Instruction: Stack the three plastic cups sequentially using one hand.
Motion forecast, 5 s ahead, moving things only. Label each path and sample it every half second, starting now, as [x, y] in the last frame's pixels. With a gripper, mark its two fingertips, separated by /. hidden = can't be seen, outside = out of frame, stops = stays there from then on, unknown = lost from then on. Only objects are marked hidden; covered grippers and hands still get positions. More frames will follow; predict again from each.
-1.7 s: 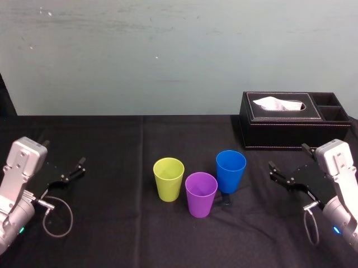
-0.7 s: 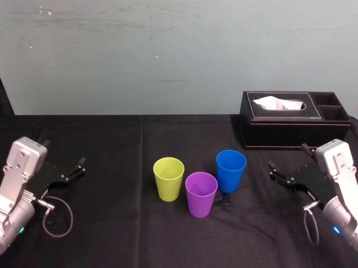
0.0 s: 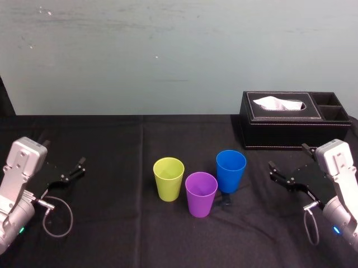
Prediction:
robot's right gripper: [271, 161]/[302, 146] [271, 161]/[302, 146] [269, 162]/[300, 147] [263, 180]/[292, 167] [249, 190]/[275, 178] [237, 192]/[263, 179] [229, 188]/[255, 175] [223, 182]/[249, 169] [222, 179]/[248, 167] [219, 178]/[246, 167] [216, 176]/[242, 164]

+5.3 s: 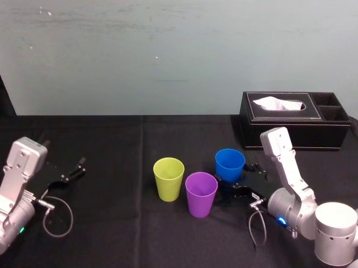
blue plastic cup: [229, 169] [229, 169] [229, 169] [230, 168] [231, 167] [233, 150] [220, 124] [195, 121] [178, 131] [173, 139] [170, 146]
robot's right gripper: [216, 176]/[242, 165] [215, 178]/[241, 166] [215, 178]/[241, 166] [218, 176]/[237, 168] [219, 176]/[237, 168] [221, 160]/[240, 151] [206, 134]/[225, 124] [182, 133]/[200, 121] [166, 144]/[184, 131] [163, 153]/[180, 139] [160, 160]/[176, 145]

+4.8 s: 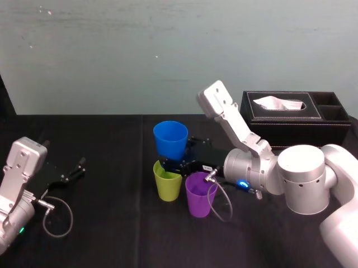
blue plastic cup: [171, 144] [170, 148] [169, 152] [168, 154] [169, 153] [169, 157] [169, 167] [168, 175] stops
robot's right gripper: [160, 157]/[177, 143] [159, 162]/[175, 148] [159, 166]/[175, 151] [158, 168]/[174, 153] [160, 165]/[177, 152] [160, 166]/[177, 152] [157, 169]/[180, 150] [157, 169]/[181, 149] [159, 156]/[185, 137] [182, 165]/[209, 148] [207, 201]/[234, 182]

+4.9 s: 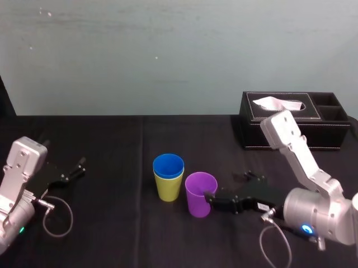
robot's right gripper: [206, 194]/[233, 176] [202, 219]/[229, 200] [197, 217]/[225, 200] [193, 216]/[220, 200] [188, 210]/[216, 194] [186, 207]/[214, 191] [185, 205]/[213, 190] [183, 204]/[211, 189] [183, 204]/[211, 189] [187, 202]/[206, 191] [188, 200]/[208, 189]

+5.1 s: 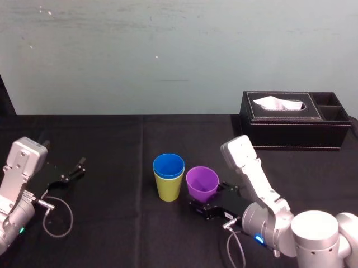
purple plastic cup: [202, 189] [205, 162] [192, 155] [180, 147] [171, 145] [169, 147] [169, 150] [168, 153] [168, 153] [168, 163] [168, 170]
robot's right gripper: [189, 197]/[209, 185] [192, 170]/[212, 159] [179, 154]/[200, 142] [165, 153]/[186, 142] [158, 155]/[178, 143] [156, 156]/[176, 145] [156, 159]/[176, 148] [155, 162]/[175, 151] [155, 162]/[175, 151] [152, 164]/[179, 149] [151, 164]/[180, 148]

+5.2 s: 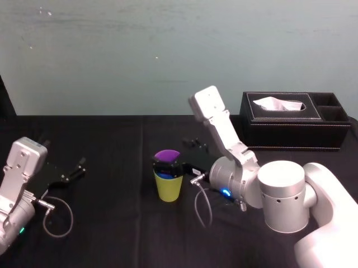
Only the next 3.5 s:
robot's right gripper: [153, 158]/[182, 143] [183, 135]/[215, 124] [215, 152]/[248, 145] [214, 159]/[247, 151] stops

